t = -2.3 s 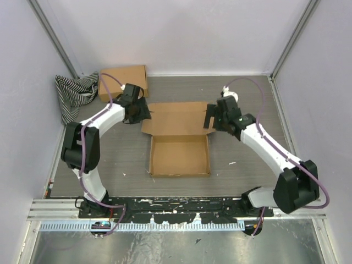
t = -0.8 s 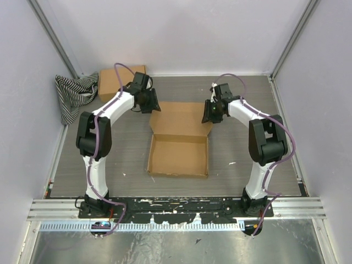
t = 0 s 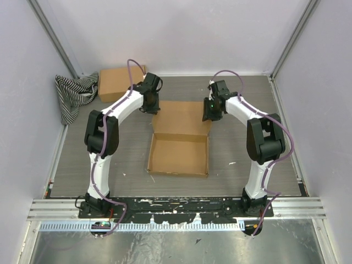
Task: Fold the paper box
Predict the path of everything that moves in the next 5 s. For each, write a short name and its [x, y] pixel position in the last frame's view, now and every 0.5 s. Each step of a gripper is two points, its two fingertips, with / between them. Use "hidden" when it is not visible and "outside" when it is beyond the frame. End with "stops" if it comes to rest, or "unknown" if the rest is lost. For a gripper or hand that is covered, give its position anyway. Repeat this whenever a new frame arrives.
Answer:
brown cardboard box with hinged lid: [179, 139] [178, 134] [177, 129] [175, 124] [175, 122] [175, 116] [178, 115] [179, 115] [178, 116] [178, 116] [179, 112]
robot's left gripper: [155, 113]/[155, 113] [149, 108]/[149, 108] [146, 100]/[146, 100] [146, 100]/[146, 100] [147, 98]/[147, 98] [134, 78]/[146, 78] [141, 79]/[153, 81] [140, 88]/[152, 90] [138, 83]/[150, 86] [149, 85]/[149, 85] [152, 84]/[152, 84]
robot's right gripper: [203, 120]/[208, 121] [205, 113]/[211, 113] [205, 103]/[211, 103] [207, 100]/[213, 100] [209, 98]/[209, 98] [209, 94]/[209, 94] [211, 90]/[211, 90] [212, 91]/[212, 91] [210, 93]/[210, 93] [210, 92]/[210, 92] [210, 87]/[210, 87]

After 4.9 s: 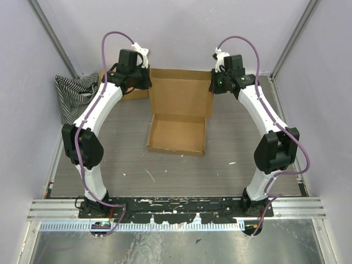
brown cardboard box with hinged lid: [179, 114] [179, 107] [176, 108] [175, 116] [175, 125] [174, 130] [175, 133] [175, 132] [174, 129] stops
robot's left gripper: [151, 85]/[151, 85] [152, 78]/[152, 78] [149, 83]/[149, 83] [149, 94]/[149, 94] [149, 112]/[150, 113] [133, 132]/[140, 133] [139, 134]/[149, 134] [143, 133]/[153, 133] [147, 116]/[156, 117] [138, 134]/[152, 133] [139, 138]/[154, 139]
robot's right gripper: [210, 90]/[210, 90] [208, 81]/[208, 81] [202, 83]/[202, 83] [203, 95]/[203, 95] [197, 116]/[202, 116] [203, 137]/[214, 135] [198, 132]/[211, 131] [194, 131]/[206, 130] [193, 119]/[204, 119] [198, 133]/[213, 133] [196, 141]/[210, 141]

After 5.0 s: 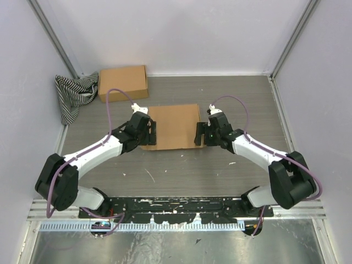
brown cardboard box with hinged lid: [174, 127] [175, 127] [175, 127] [175, 126] [175, 126] [175, 127] [175, 128] [175, 130] [176, 132] [177, 134] [178, 136]
robot's left gripper: [140, 138]/[154, 139] [141, 143]/[155, 143] [146, 145]/[158, 146] [148, 145]/[160, 146] [148, 146]/[161, 147] [151, 146]/[160, 147] [149, 146]/[158, 147] [148, 148]/[155, 148] [148, 151]/[154, 150] [148, 152]/[154, 151] [151, 154]/[156, 154]
robot's right gripper: [195, 141]/[210, 141] [193, 141]/[207, 140] [190, 143]/[203, 141] [194, 140]/[210, 139] [190, 141]/[206, 139] [190, 143]/[204, 141] [192, 142]/[205, 141] [191, 145]/[204, 144] [192, 147]/[204, 147] [193, 153]/[205, 153] [195, 154]/[206, 154]

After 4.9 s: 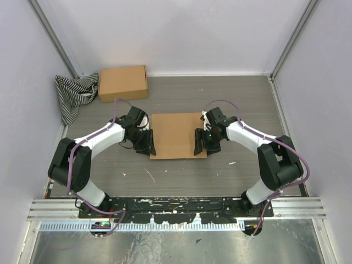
brown cardboard box with hinged lid: [178, 136] [178, 134] [179, 124] [177, 109] [177, 108] [177, 108] [177, 107] stops
robot's left gripper: [151, 154]/[155, 154] [152, 154]/[156, 154] [151, 142]/[156, 141] [151, 117]/[156, 115] [149, 124]/[154, 122] [149, 123]/[155, 120] [147, 113]/[153, 111] [143, 120]/[150, 117] [144, 128]/[155, 124] [149, 120]/[159, 116] [152, 113]/[162, 109]
robot's right gripper: [195, 154]/[205, 154] [196, 152]/[206, 152] [193, 141]/[206, 141] [190, 124]/[202, 126] [193, 127]/[206, 128] [192, 124]/[204, 125] [188, 109]/[200, 110] [196, 124]/[209, 125] [196, 115]/[208, 115] [195, 116]/[206, 116] [194, 119]/[204, 118]

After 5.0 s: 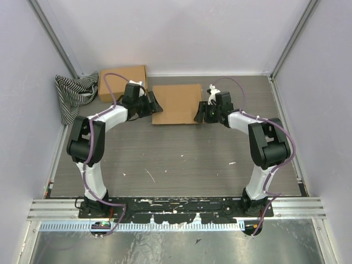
brown cardboard box with hinged lid: [177, 104] [176, 108] [175, 109] [175, 109] [176, 109] [176, 108] [176, 110] stops
robot's left gripper: [152, 113]/[162, 110] [151, 122]/[160, 119] [149, 124]/[158, 121] [147, 123]/[157, 120] [149, 123]/[158, 120] [151, 124]/[157, 122] [152, 126]/[156, 124] [151, 127]/[156, 126] [150, 130]/[155, 128] [148, 130]/[153, 129] [151, 131]/[156, 130]
robot's right gripper: [194, 120]/[204, 119] [195, 123]/[203, 124] [194, 123]/[202, 124] [195, 120]/[206, 120] [194, 122]/[204, 123] [194, 123]/[202, 123] [197, 123]/[203, 124] [197, 125]/[203, 126] [197, 129]/[203, 130] stops

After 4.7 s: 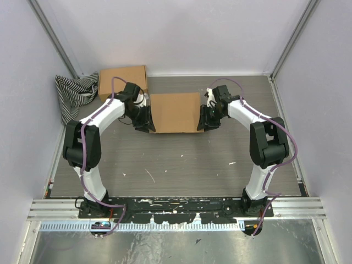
robot's left gripper: [149, 132]/[155, 130] [151, 130]/[156, 129] [149, 132]/[154, 132] [150, 133]/[154, 133] [149, 133]/[153, 133] [149, 134]/[154, 134] [147, 135]/[154, 135] [143, 112]/[153, 111] [169, 106]/[176, 105] [175, 110]/[181, 110] [178, 111]/[183, 111]
robot's right gripper: [198, 130]/[204, 130] [197, 130]/[203, 130] [197, 130]/[203, 131] [197, 130]/[202, 130] [196, 130]/[202, 131] [196, 130]/[202, 131] [197, 128]/[204, 129] [203, 123]/[204, 123] [194, 130]/[194, 130] [196, 129]/[196, 129] [190, 126]/[190, 126]

